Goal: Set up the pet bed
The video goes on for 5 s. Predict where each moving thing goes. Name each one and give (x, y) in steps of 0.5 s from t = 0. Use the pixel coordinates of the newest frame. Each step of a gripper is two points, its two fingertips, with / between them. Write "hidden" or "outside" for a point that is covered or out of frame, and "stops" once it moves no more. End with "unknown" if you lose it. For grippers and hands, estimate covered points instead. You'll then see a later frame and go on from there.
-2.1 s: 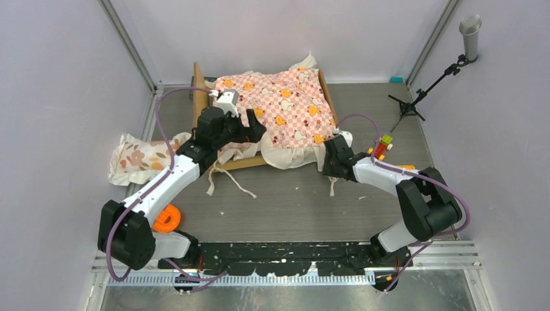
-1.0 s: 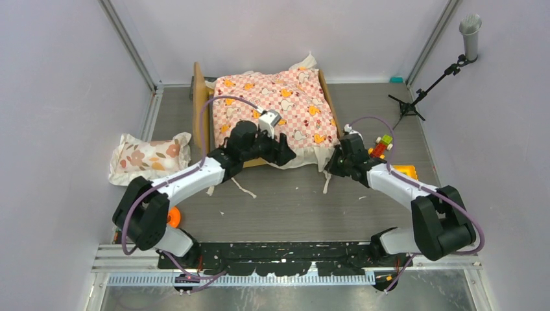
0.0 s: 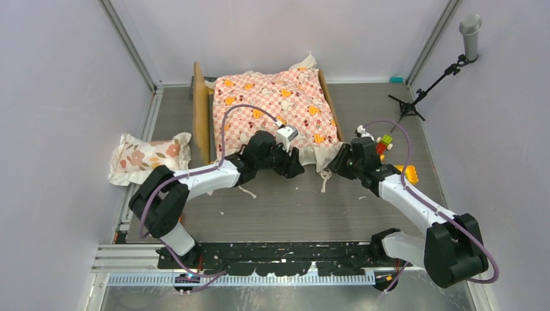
robot's left gripper: (295, 163)/(304, 170) (296, 166)/(304, 172) (297, 167)/(305, 173) (298, 167)/(305, 173) (297, 167)/(305, 173) (300, 167)/(308, 172) (307, 184)/(314, 191) (311, 189)/(318, 198) (311, 186)/(318, 197) (323, 180)/(331, 198) (329, 175)/(333, 195)
robot's right gripper: (329, 166)/(336, 169) (330, 177)/(336, 181) (327, 174)/(333, 178) (327, 174)/(332, 177) (328, 173)/(329, 174) (338, 180)/(338, 180) (340, 175)/(340, 175) (344, 178)/(344, 178) (350, 173)/(350, 173) (347, 173)/(347, 173) (345, 175)/(345, 175)

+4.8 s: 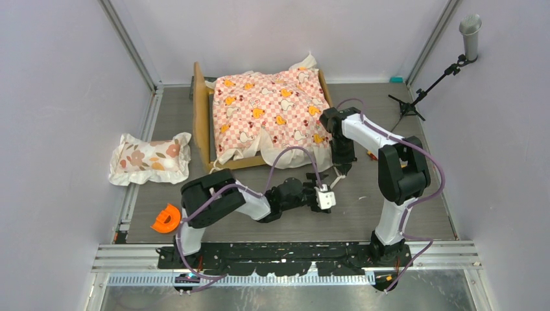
robot's left gripper: (328, 175)/(333, 196) (336, 172)/(339, 187) (340, 172)/(342, 181) (340, 175)/(342, 182) (341, 178)/(341, 179) (337, 168)/(337, 169) (334, 159)/(334, 160) (333, 161)/(333, 161) (333, 158)/(333, 159) stops
robot's right gripper: (345, 174)/(345, 174) (344, 175)/(344, 175) (343, 175)/(343, 175) (343, 176)/(343, 176) (342, 175)/(345, 175) (346, 169)/(357, 171) (346, 174)/(356, 179) (344, 173)/(351, 178) (338, 168)/(345, 173) (333, 161)/(340, 163) (329, 159)/(338, 159)

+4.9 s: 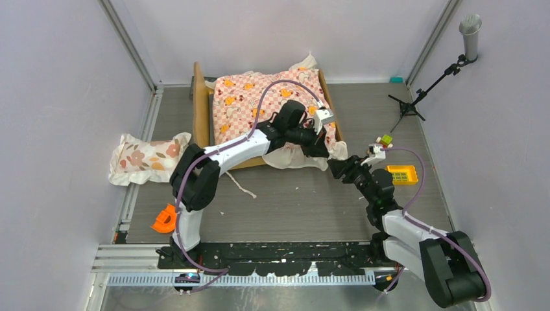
robot's left gripper: (329, 156)/(330, 156) (329, 156)/(329, 157) (329, 158)/(329, 159) (329, 159)/(329, 160) (329, 158)/(330, 161) (324, 164)/(325, 168) (326, 178)/(328, 182) (337, 174)/(339, 178) (351, 167)/(354, 170) (339, 171)/(342, 174) (338, 171)/(343, 175)
robot's right gripper: (329, 160)/(338, 160) (329, 156)/(339, 154) (330, 152)/(332, 151) (332, 153)/(332, 153) (337, 165)/(337, 165) (340, 166)/(340, 166) (346, 167)/(352, 171) (374, 158)/(382, 166) (444, 142)/(450, 153) (451, 150)/(458, 162) (443, 151)/(451, 162)

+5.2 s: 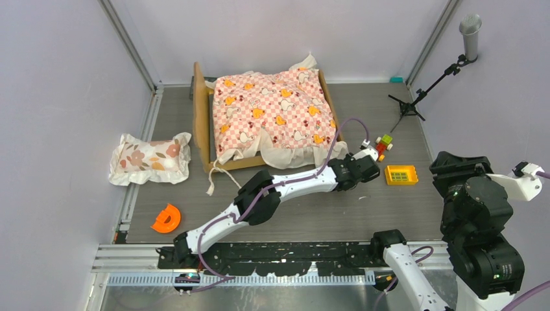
robot's left gripper: (339, 172)/(344, 176) (338, 170)/(345, 176) (338, 171)/(345, 177) (337, 171)/(343, 176) (336, 172)/(342, 176) (334, 175)/(335, 175) (324, 177)/(325, 178) (318, 145)/(319, 145) (317, 149)/(317, 150) (317, 141)/(317, 141) (316, 135)/(316, 135)
robot's right gripper: (442, 151)/(450, 162) (438, 151)/(446, 162) (438, 152)/(445, 163) (438, 152)/(445, 163) (438, 153)/(446, 164) (440, 155)/(447, 166) (405, 157)/(415, 164) (368, 158)/(380, 160) (338, 171)/(344, 171) (318, 167)/(321, 168) (319, 161)/(321, 162)

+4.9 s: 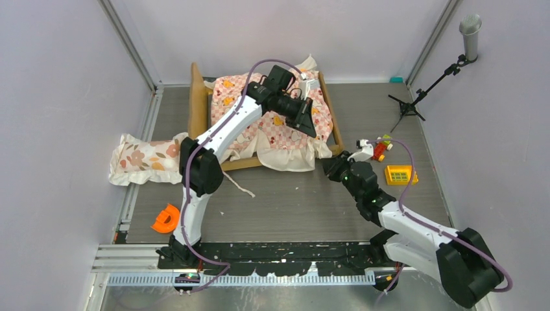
robot's right gripper: (321, 160)/(323, 160) (314, 163)/(316, 164) (319, 164)/(320, 164) (321, 154)/(323, 155) (325, 147)/(329, 149) (326, 141)/(330, 143) (333, 140)/(333, 140) (318, 149)/(318, 149) (317, 149)/(317, 149) (321, 143)/(322, 144) (319, 137)/(324, 139)

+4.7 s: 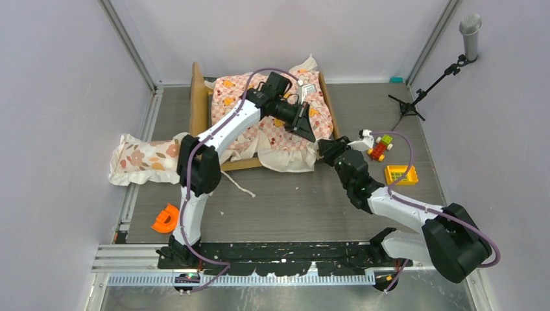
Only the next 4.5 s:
robot's left gripper: (315, 140)/(315, 140) (315, 139)/(316, 139) (315, 139)/(316, 139) (315, 139)/(316, 139) (315, 140)/(316, 140) (315, 140)/(315, 140) (316, 139)/(317, 139) (311, 147)/(315, 148) (313, 144)/(318, 153) (315, 143)/(320, 155)

